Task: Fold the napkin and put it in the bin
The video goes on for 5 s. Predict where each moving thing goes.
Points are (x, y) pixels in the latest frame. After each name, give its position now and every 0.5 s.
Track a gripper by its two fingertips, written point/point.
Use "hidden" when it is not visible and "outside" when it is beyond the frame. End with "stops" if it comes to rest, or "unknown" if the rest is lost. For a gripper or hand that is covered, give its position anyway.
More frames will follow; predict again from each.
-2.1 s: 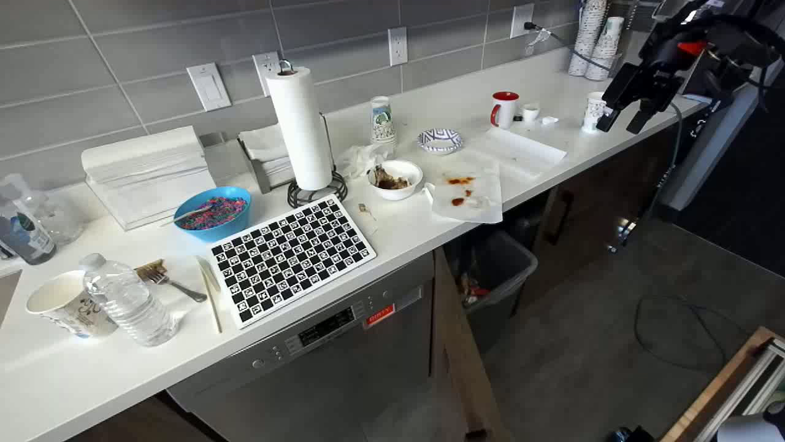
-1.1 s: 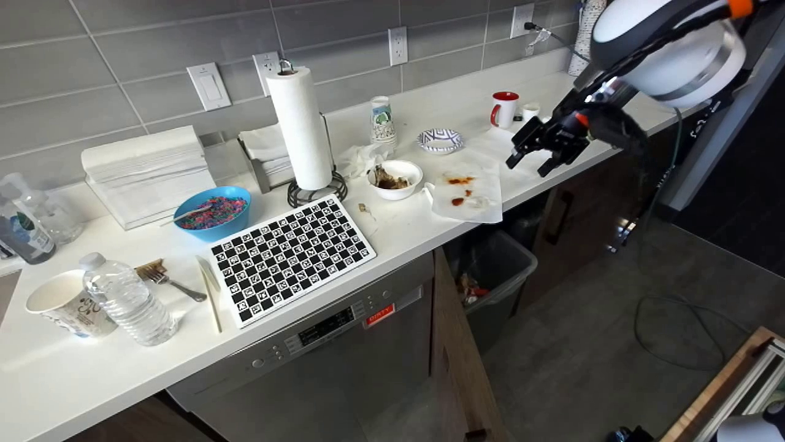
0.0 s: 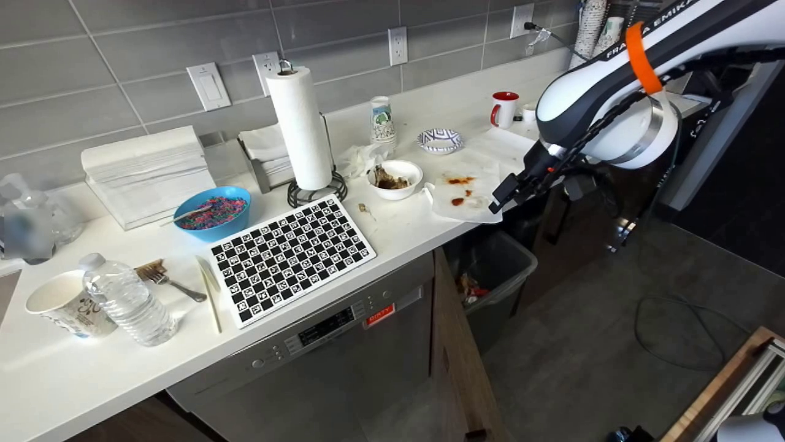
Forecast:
gripper: (515, 203)/(493, 211) (496, 217)/(482, 240) (503, 198)/(494, 226) (486, 195)/(476, 225) (486, 204)/(478, 234) (490, 204)/(482, 234) (485, 212)/(480, 228) (482, 218)/(482, 218) (478, 208)/(478, 208) (474, 202)/(474, 202) (481, 181)/(481, 182)

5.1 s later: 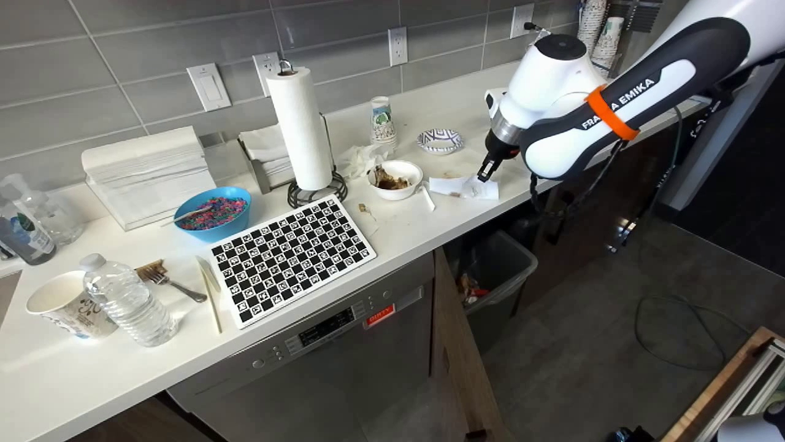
gripper: (481, 178)/(481, 179) (471, 169)/(471, 170) (482, 153)/(481, 153) (491, 157)/(490, 157) (492, 159)/(488, 164) (495, 135)/(479, 151) (495, 136)/(472, 153) (495, 156)/(471, 172) (498, 168)/(478, 186) (494, 170)/(477, 189) (488, 174)/(476, 187)

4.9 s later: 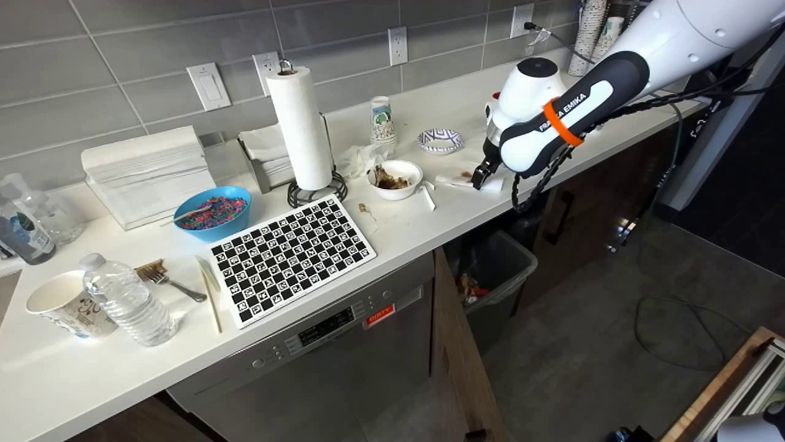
stained white napkin: (470, 176) (469, 174) (467, 169) (464, 165) (465, 166) (483, 174) (515, 207) (538, 239) (544, 257) (529, 247) (516, 244)
gripper: (490, 171)/(476, 187) (483, 179)/(479, 184) (477, 174)/(477, 174) (475, 162)/(474, 163) (475, 161)/(475, 162) (495, 167)/(495, 168) (529, 201)/(528, 202) (551, 236)/(551, 237) (553, 255)/(553, 255) (541, 256)/(540, 257) (522, 237)/(522, 237)

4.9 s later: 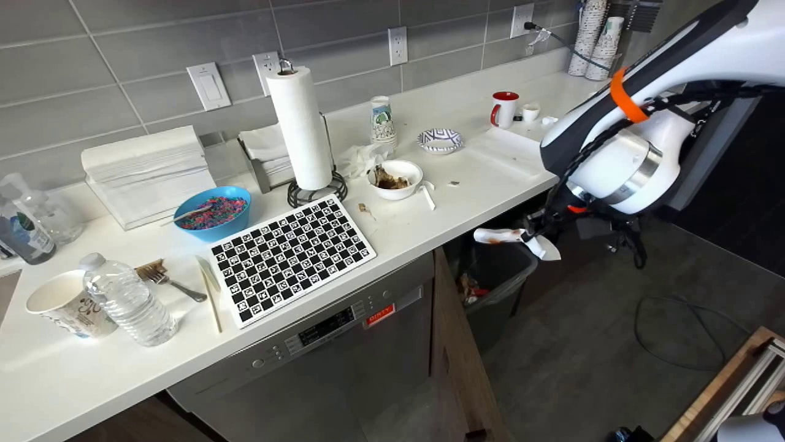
stained white napkin: (518, 241) (513, 254) (508, 267) (504, 279) (500, 275) (491, 266) (486, 264) (480, 262) (474, 267) (468, 287) (470, 289)
gripper: (525, 240)/(524, 240) (519, 249)/(518, 249) (514, 273)/(513, 273) (509, 281)/(509, 281) (504, 277)/(503, 277) (494, 268)/(493, 268) (488, 266)/(487, 266) (481, 265)/(480, 265) (474, 260)/(474, 260) (477, 258)/(466, 258) (488, 266)/(466, 264)

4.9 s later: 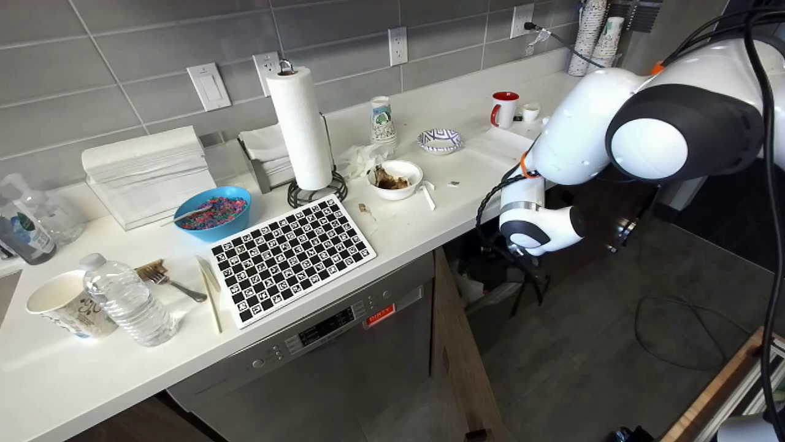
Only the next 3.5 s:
gripper: (485, 261)/(464, 260) (499, 285)/(476, 284) (527, 300)/(502, 305) (550, 297)/(527, 309) (562, 282)/(541, 298) (560, 252)/(535, 270) (573, 226)/(541, 245) unknown

